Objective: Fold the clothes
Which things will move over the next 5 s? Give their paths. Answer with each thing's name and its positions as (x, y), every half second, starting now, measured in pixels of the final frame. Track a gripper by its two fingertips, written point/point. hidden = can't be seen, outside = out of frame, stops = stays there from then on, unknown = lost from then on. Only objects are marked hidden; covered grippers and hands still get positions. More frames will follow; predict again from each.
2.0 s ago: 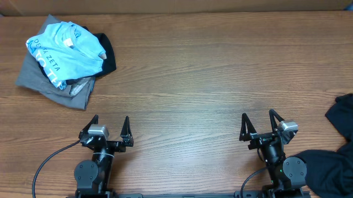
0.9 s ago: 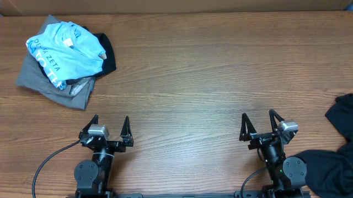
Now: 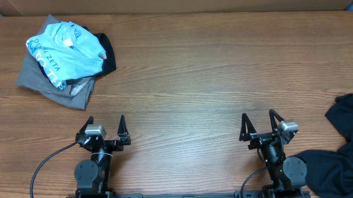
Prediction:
black t-shirt: (336, 160) (336, 160) (336, 160) (336, 160) (336, 160) (336, 160) (335, 157) (329, 145) (322, 133) (271, 102) (229, 90)
robot's left gripper: (93, 118)/(121, 116) (92, 118)/(121, 116) (89, 116)/(119, 114) (84, 95)/(116, 88) (94, 98)/(123, 90) (97, 98)/(125, 90) (97, 97)/(125, 90) (97, 96)/(125, 89) (96, 95)/(125, 88) (61, 79)/(98, 70) (72, 76)/(108, 69)
robot's right gripper: (244, 115)/(270, 111) (244, 115)/(270, 111) (241, 118)/(267, 110) (240, 108)/(266, 107) (234, 87)/(259, 94) (316, 70)/(331, 91) (333, 91)/(342, 112) (329, 107)/(336, 120) (304, 93)/(304, 93) (170, 95)/(181, 94) (202, 78)/(221, 80)

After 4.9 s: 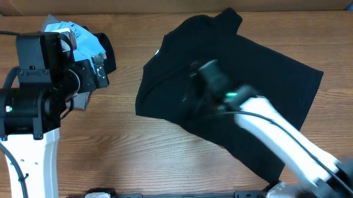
black t-shirt: (229, 90) (229, 90) (229, 90) (229, 90) (222, 93) (211, 98) (208, 100) (217, 99) (226, 99) (215, 102) (200, 106)
robot's left gripper: (65, 75)/(101, 67) (108, 81)/(137, 78) (129, 95)/(146, 95) (134, 102)/(142, 102) (123, 119)/(123, 119) (109, 116)/(116, 115) (101, 114)/(118, 113) (101, 113)/(119, 112) (118, 108)/(136, 107) (137, 114)/(140, 114) (106, 134)/(107, 134)
robot's right gripper: (187, 90)/(205, 91) (264, 79)/(286, 91) (260, 90)/(284, 106) (250, 92)/(273, 106) (273, 89)/(296, 108) (276, 101)/(292, 115) (278, 116)/(284, 123) (299, 108)/(299, 108) (308, 81)/(319, 101) (297, 71)/(310, 89) (288, 84)/(304, 102)

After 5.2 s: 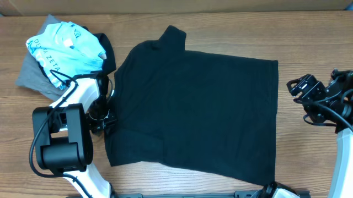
robot's left gripper: (100, 136)/(108, 133) (103, 120)/(117, 117) (109, 95)/(132, 91) (121, 38)/(146, 38) (151, 36)/(168, 40) (155, 46)/(155, 47) (152, 56)/(153, 56) (145, 52)/(165, 56) (149, 50)/(167, 54) (157, 55)/(160, 55) (149, 20)/(155, 21)
robot's right gripper: (287, 86)/(303, 104) (280, 100)/(296, 119) (268, 88)/(282, 102) (260, 57)/(274, 68) (255, 69)/(269, 82) (255, 75)/(269, 87) stops

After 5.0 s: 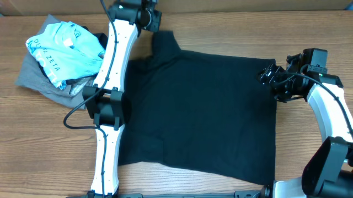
robot's left gripper: (149, 20)/(156, 21) (144, 25)/(161, 29) (163, 38)/(176, 41) (171, 42)/(171, 42) (169, 32)/(169, 32) (170, 66)/(171, 66) (171, 62)/(183, 64) (175, 36)/(190, 44) (175, 47)/(186, 53) (174, 46)/(174, 46) (148, 34)/(149, 34)

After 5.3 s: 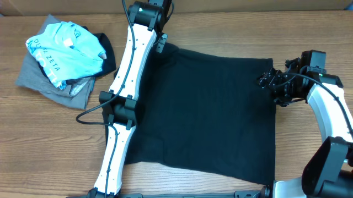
black t-shirt: (192, 109) (192, 109) (192, 109) (192, 109) (192, 109) (193, 109) (193, 108) (193, 108) (193, 112) (192, 117) (192, 121)
robot's left gripper: (142, 46)/(151, 49) (133, 36)/(148, 41) (109, 28)/(136, 26) (123, 30)/(148, 30) (132, 25)/(156, 28) (147, 37)/(155, 38) (151, 29)/(151, 29) (143, 35)/(143, 35) (141, 47)/(141, 47) (139, 58)/(139, 58) (135, 87)/(135, 87)
robot's right gripper: (254, 82)/(268, 94) (265, 55)/(281, 67) (275, 32)/(293, 43) (264, 55)/(279, 64) (265, 59)/(277, 65) (267, 58)/(277, 63) (272, 62)/(272, 63) (279, 63)/(279, 63) (281, 73)/(281, 73) (281, 81)/(281, 81) (277, 98)/(277, 98)

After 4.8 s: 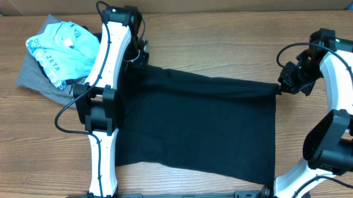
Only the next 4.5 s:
robot's left gripper: (137, 79)/(137, 79) (131, 88)/(131, 88) (128, 104)/(130, 105) (120, 93)/(135, 94) (94, 73)/(126, 73) (96, 120)/(125, 116) (91, 147)/(115, 134) (96, 145)/(119, 132) (112, 118)/(130, 109) (131, 94)/(138, 93)
robot's right gripper: (280, 91)/(280, 91) (271, 114)/(271, 114) (272, 115)/(272, 115) (272, 109)/(280, 114) (286, 95)/(300, 106) (265, 127)/(277, 140) (250, 153)/(257, 166) (245, 151)/(250, 160) (255, 109)/(260, 118) (259, 105)/(261, 108)

